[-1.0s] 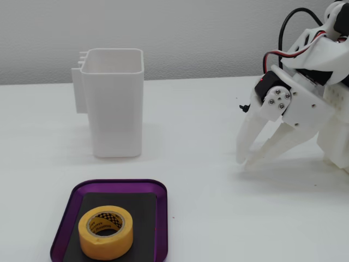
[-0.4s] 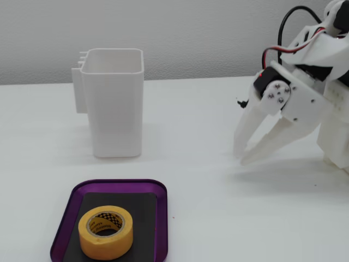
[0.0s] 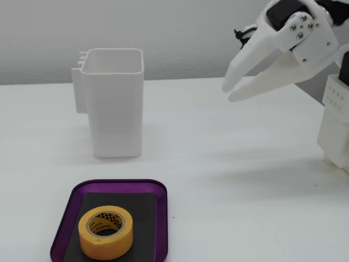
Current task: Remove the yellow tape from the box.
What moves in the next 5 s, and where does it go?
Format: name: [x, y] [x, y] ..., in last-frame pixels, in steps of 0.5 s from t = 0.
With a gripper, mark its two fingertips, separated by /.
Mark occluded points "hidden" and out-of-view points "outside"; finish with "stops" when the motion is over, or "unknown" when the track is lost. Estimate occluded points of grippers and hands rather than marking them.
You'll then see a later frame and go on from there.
yellow tape roll: [106, 233] [106, 233] [106, 233] [106, 233] [106, 233] [113, 231] [121, 212] [116, 130] [187, 67] [226, 147] [233, 178]
white robot gripper: [225, 91]/[230, 100] [181, 115]/[210, 119] [137, 156]/[182, 153] [134, 177]/[179, 172] [122, 207]/[169, 199] [120, 224]/[157, 217] [134, 206]/[150, 206] [131, 127]/[148, 134] [200, 63]/[214, 72] [236, 144]/[249, 149] [237, 170]/[253, 172]

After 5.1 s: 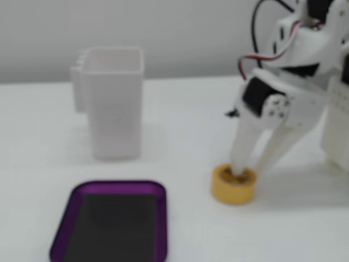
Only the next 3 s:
white robot gripper: [237, 175]/[254, 177] [214, 138]/[247, 150] [223, 137]/[254, 157] [231, 170]/[256, 183] [248, 176]/[258, 182] stops

